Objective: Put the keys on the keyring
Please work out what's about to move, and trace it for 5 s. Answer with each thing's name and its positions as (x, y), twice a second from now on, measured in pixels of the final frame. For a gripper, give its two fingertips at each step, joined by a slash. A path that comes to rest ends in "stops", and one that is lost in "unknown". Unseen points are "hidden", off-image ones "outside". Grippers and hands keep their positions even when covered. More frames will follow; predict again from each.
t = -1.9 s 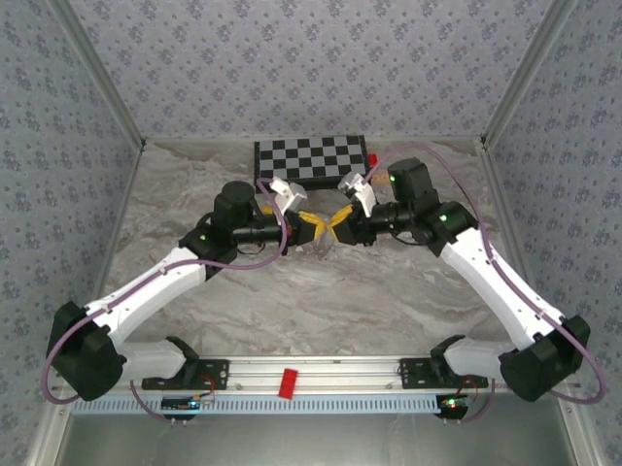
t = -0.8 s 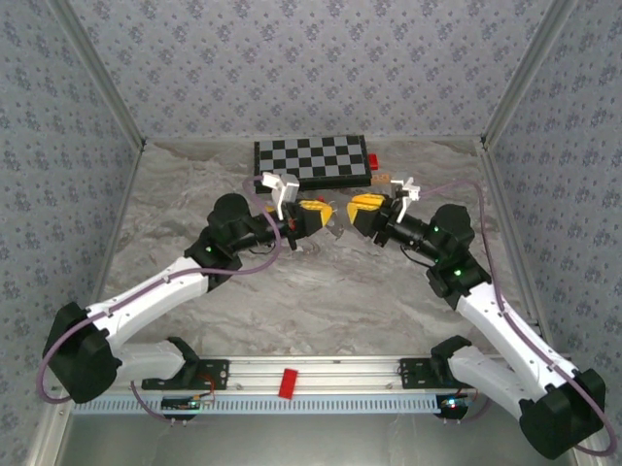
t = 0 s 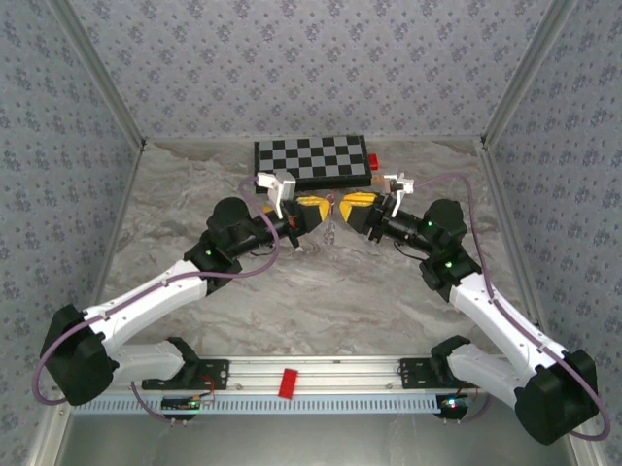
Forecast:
metal keyring with small rings: (329, 222) (332, 217) (334, 223) (336, 229) (331, 239) (331, 238) (333, 236) stops
key with red tag: (331, 199) (325, 196) (327, 206) (329, 216) (335, 228) (336, 227) (335, 222) (334, 217) (334, 216) (336, 223) (335, 228)
robot's left gripper: (327, 202)/(327, 202) (328, 203)/(329, 204) (329, 204)/(329, 204) (326, 206)/(330, 210) (323, 212)/(327, 217) (325, 215)/(329, 220) (329, 217)/(332, 222) (331, 221)/(331, 222) (335, 219)/(335, 219) stops
robot's right gripper: (341, 204)/(345, 200) (336, 204)/(339, 200) (335, 202)/(335, 202) (340, 207)/(340, 207) (338, 217)/(338, 217) (337, 222)/(337, 222) (337, 223)/(337, 223) (337, 223)/(337, 223) (349, 227)/(354, 221) (352, 215)/(357, 211) (341, 216)/(345, 213)

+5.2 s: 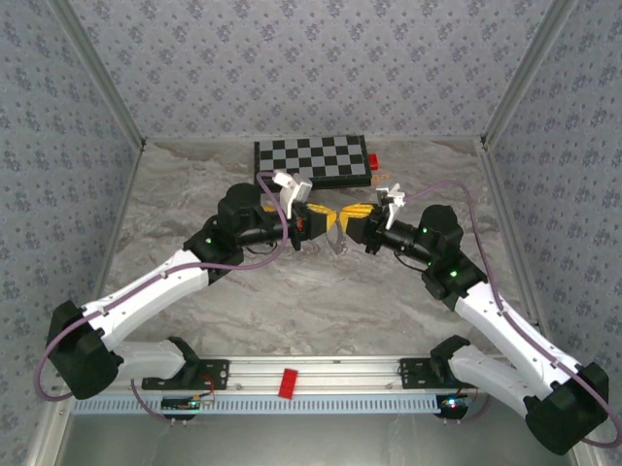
key with red tag: hidden hidden (336, 219) (341, 221) (345, 223) (331, 202) (333, 212) (332, 215) stops

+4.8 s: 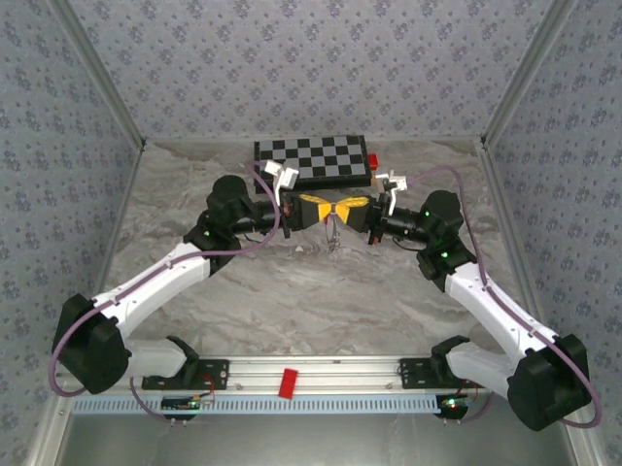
metal keyring with small rings: (332, 228) (334, 232) (333, 230) (332, 231) (335, 230) (335, 228) (329, 221) (318, 216) (318, 223) (325, 229) (329, 231)
robot's left gripper: (330, 205)/(330, 205) (330, 208)/(330, 209) (330, 208)/(330, 208) (330, 208)/(330, 208) (330, 208)/(330, 209) (330, 208)/(331, 209) (323, 200)/(323, 200) (310, 198)/(311, 198) (320, 206)/(320, 206) (325, 210)/(325, 210) (326, 211)/(326, 211)
robot's right gripper: (337, 207)/(337, 207) (340, 209)/(343, 202) (340, 212)/(344, 207) (334, 215)/(338, 211) (336, 212)/(338, 210) (351, 201)/(355, 198) (351, 201)/(355, 198) (345, 203)/(348, 200) (335, 209)/(337, 207) (330, 213)/(331, 212) (329, 213)/(329, 213)

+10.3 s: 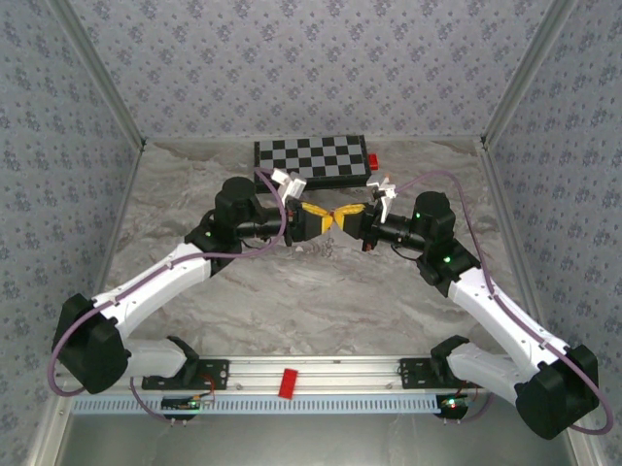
metal keyring with small rings: (328, 235) (331, 235) (330, 236) (330, 235) (330, 236) (310, 229) (275, 227) (254, 239) (248, 237) (243, 236) (242, 237)
key with red tag: (331, 214) (332, 222) (329, 222) (327, 223) (324, 223) (306, 207) hidden hidden hidden hidden hidden
robot's left gripper: (328, 215)/(332, 219) (329, 216)/(331, 218) (330, 217)/(330, 218) (330, 217)/(330, 218) (327, 216)/(327, 216) (305, 210)/(306, 210) (263, 210)/(264, 210) (242, 222)/(243, 222) (238, 225)/(239, 225) stops
robot's right gripper: (335, 214)/(335, 214) (335, 215)/(335, 214) (334, 215)/(334, 215) (336, 219)/(343, 210) (349, 216)/(368, 203) (342, 214)/(369, 205) (302, 209)/(314, 205) (280, 205)/(291, 204) (274, 205)/(284, 204) stops

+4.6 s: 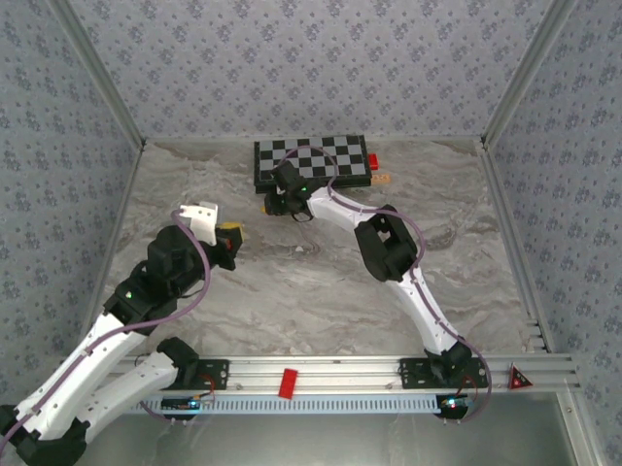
metal keyring with small rings: (242, 236) (242, 237) (242, 238) (246, 240) (266, 249) (286, 257) (297, 260) (302, 260) (299, 253) (295, 246) (291, 245)
key with yellow tag: (269, 210) (270, 209) (271, 209) (277, 212) (305, 230) (333, 247) (345, 263) (348, 277) stops
robot's left gripper: (238, 226)/(238, 226) (236, 227)/(237, 228) (236, 227)/(237, 228) (236, 227)/(237, 228) (240, 230)/(240, 230) (270, 240)/(270, 240) (297, 243)/(297, 243) (298, 240)/(298, 240) (288, 230)/(288, 230) stops
robot's right gripper: (271, 206)/(282, 205) (271, 205)/(280, 204) (273, 205)/(277, 204) (277, 207)/(277, 207) (293, 215)/(293, 215) (340, 240)/(340, 240) (360, 256)/(360, 256) (357, 273)/(357, 273) (347, 269)/(358, 267) (357, 265)/(366, 264) (356, 267)/(364, 267)

